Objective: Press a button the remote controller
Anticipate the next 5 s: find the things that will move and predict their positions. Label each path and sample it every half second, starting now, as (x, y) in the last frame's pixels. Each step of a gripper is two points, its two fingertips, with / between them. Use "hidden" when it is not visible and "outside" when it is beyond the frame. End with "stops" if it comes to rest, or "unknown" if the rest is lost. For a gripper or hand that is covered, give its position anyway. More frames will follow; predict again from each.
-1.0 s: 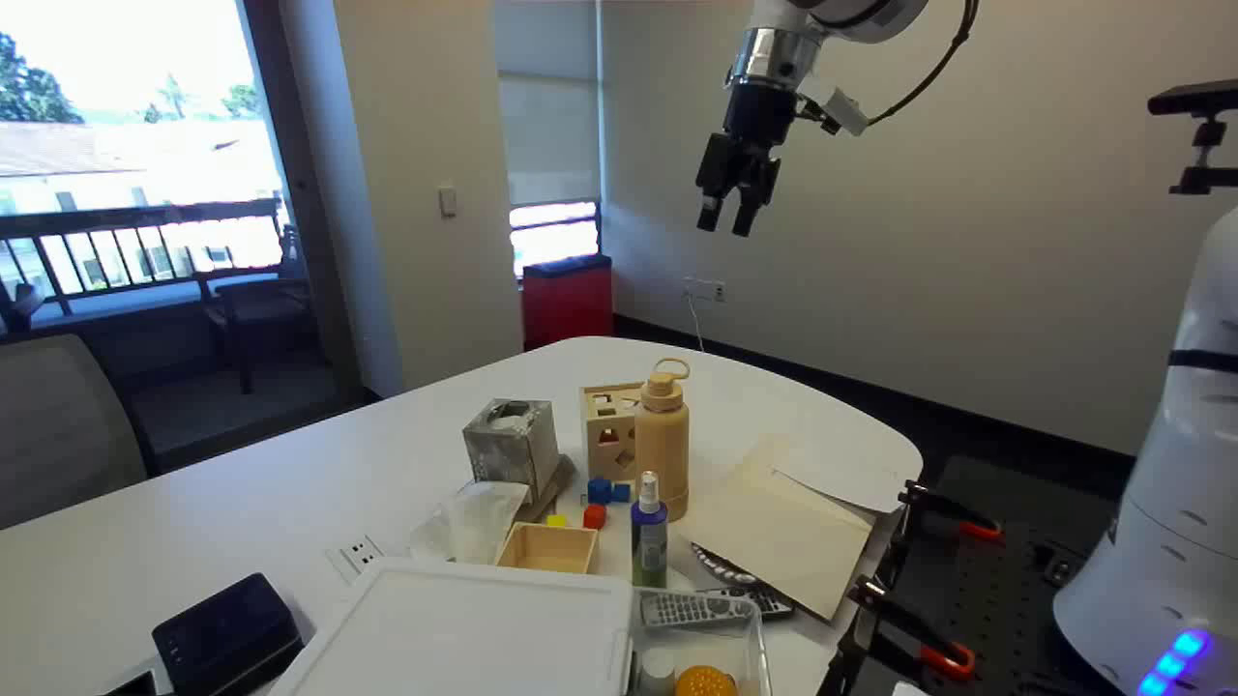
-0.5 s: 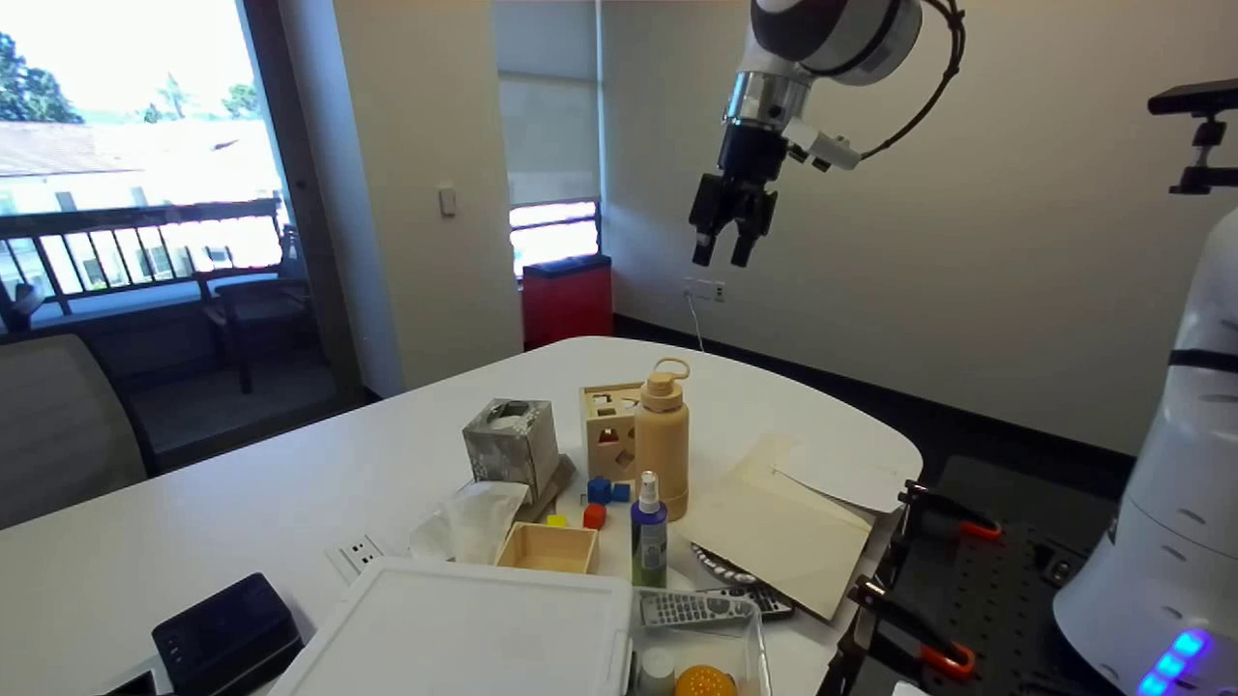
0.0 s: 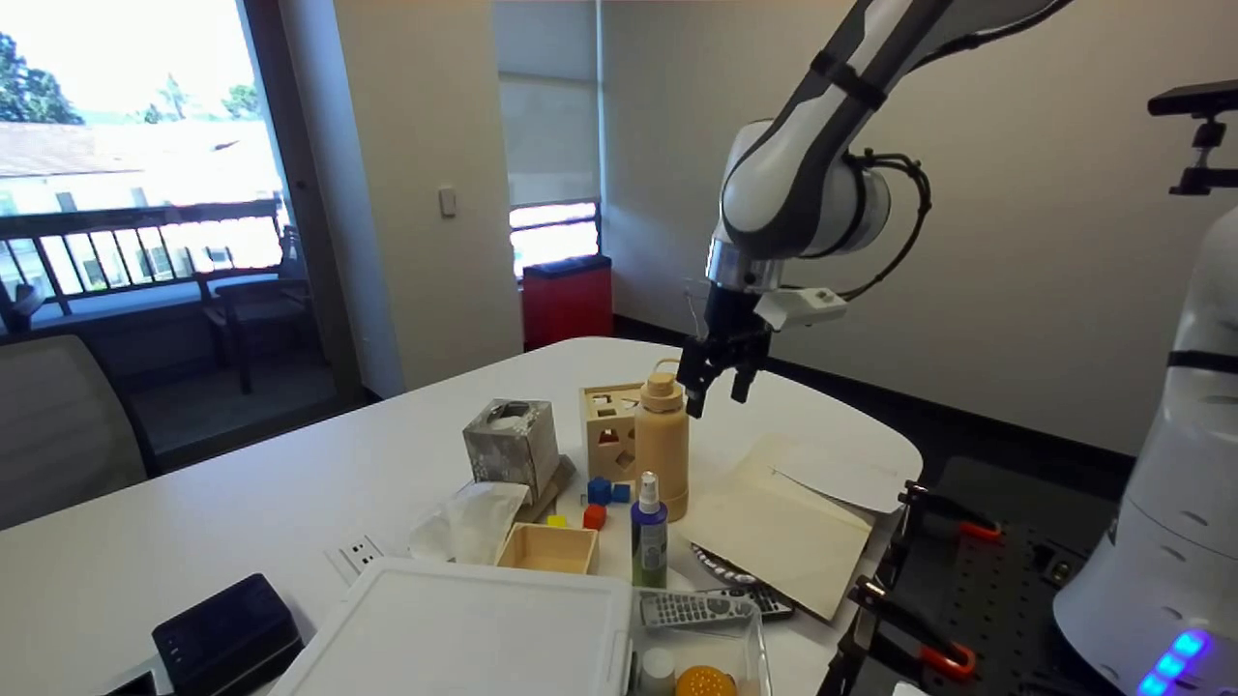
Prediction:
gripper: (736, 400)/(695, 414) (738, 480)/(692, 500) (734, 508)/(683, 523) (751, 544)/(696, 555) (739, 568)/(703, 575) (720, 587)/(718, 588) (718, 592)/(718, 592) stops

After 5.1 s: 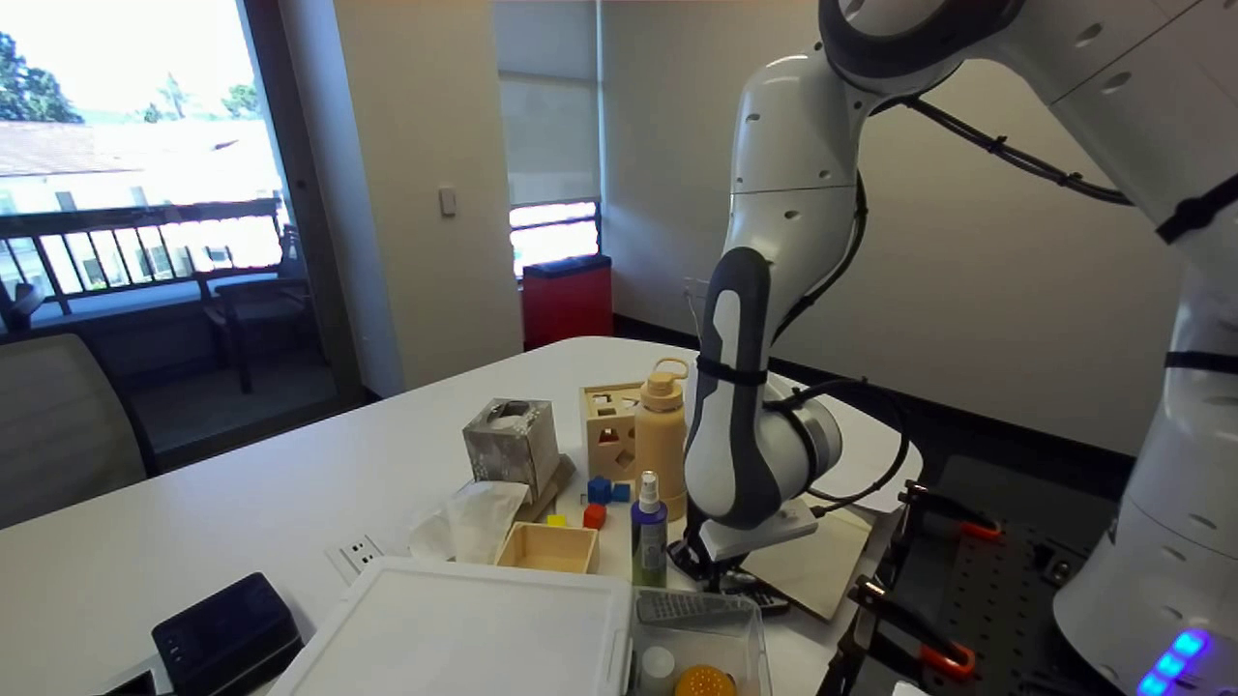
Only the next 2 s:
gripper: (711, 591)/(710, 592) (709, 590)/(708, 591) (702, 582)/(701, 582) (693, 540)/(690, 541) (711, 452)/(676, 455)

